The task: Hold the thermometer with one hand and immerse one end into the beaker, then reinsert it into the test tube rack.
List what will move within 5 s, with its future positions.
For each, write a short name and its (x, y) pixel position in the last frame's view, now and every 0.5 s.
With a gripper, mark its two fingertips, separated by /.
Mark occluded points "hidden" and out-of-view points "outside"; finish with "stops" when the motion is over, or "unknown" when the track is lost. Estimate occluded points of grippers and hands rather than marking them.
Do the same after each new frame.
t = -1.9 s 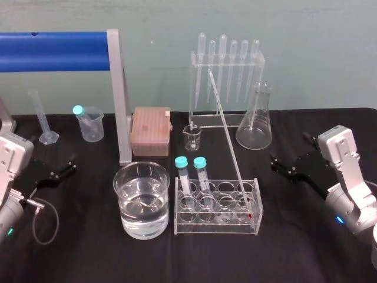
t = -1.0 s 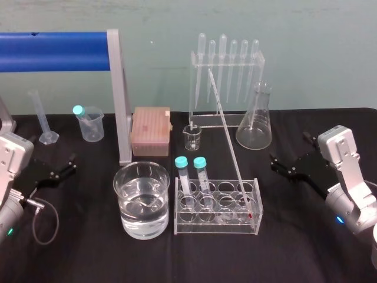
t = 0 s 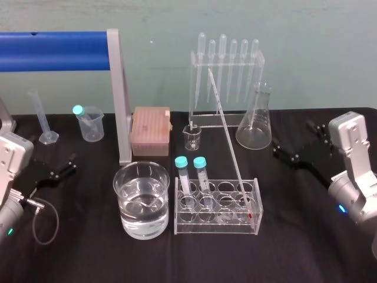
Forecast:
glass thermometer with red bulb: (230, 143) (230, 143) (230, 143) (230, 143) (230, 143) (230, 143) (230, 143) (230, 143) (231, 143) (231, 143) (233, 133)
robot's right gripper: (274, 139)/(306, 123) (266, 69)/(302, 58) (223, 72)/(255, 62) (207, 89)/(237, 79) (202, 94)/(231, 85) (198, 106)/(226, 97) (197, 107)/(226, 97) (198, 107)/(226, 97) (203, 104)/(220, 99) (212, 103)/(215, 102) (213, 103)/(215, 102)

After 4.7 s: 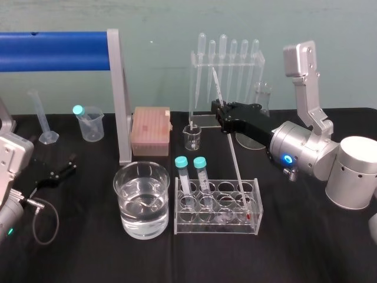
glass thermometer with red bulb: (232, 143) (234, 127) (239, 103) (227, 63) (181, 68) (157, 94) (140, 115) (135, 130) (133, 140) stops
robot's right gripper: (213, 103)/(215, 102) (213, 103)/(215, 102) (227, 60)/(229, 59) (223, 4)/(225, 3) (167, 11)/(168, 10) (134, 52)/(136, 50) (123, 79)/(125, 77) (117, 92)/(118, 90) (112, 105)/(113, 103) (116, 103)/(117, 101) (117, 102)/(119, 100)

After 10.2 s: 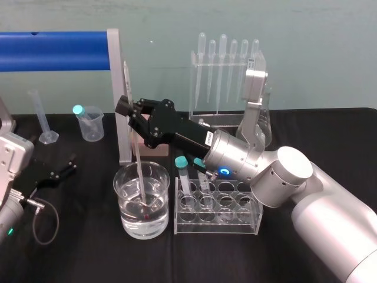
glass thermometer with red bulb: (136, 140) (136, 140) (137, 125) (175, 99) (213, 74) (243, 69) (258, 94) (261, 112) (256, 125) (251, 138) (250, 141)
robot's right gripper: (117, 102)/(119, 100) (117, 102)/(119, 100) (120, 89)/(121, 87) (126, 40)/(127, 37) outside (251, 26)/(253, 24) (260, 58)/(262, 57) (257, 73)/(259, 71) (247, 88)/(249, 87) (243, 100)/(245, 99) (241, 104)/(243, 103)

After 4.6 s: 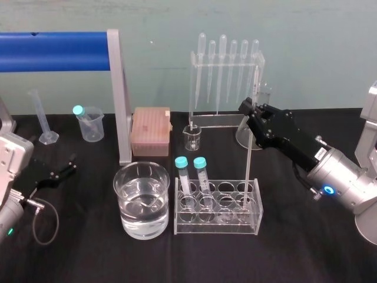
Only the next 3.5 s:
glass thermometer with red bulb: (250, 140) (250, 142) (249, 143) (243, 143) (232, 143) stops
robot's right gripper: (242, 101)/(244, 100) (240, 104)/(242, 103) (241, 104)/(242, 103) (237, 104)/(243, 100) (231, 107)/(247, 96) (228, 110)/(251, 94) (287, 113)/(321, 106) (289, 141)/(322, 136)

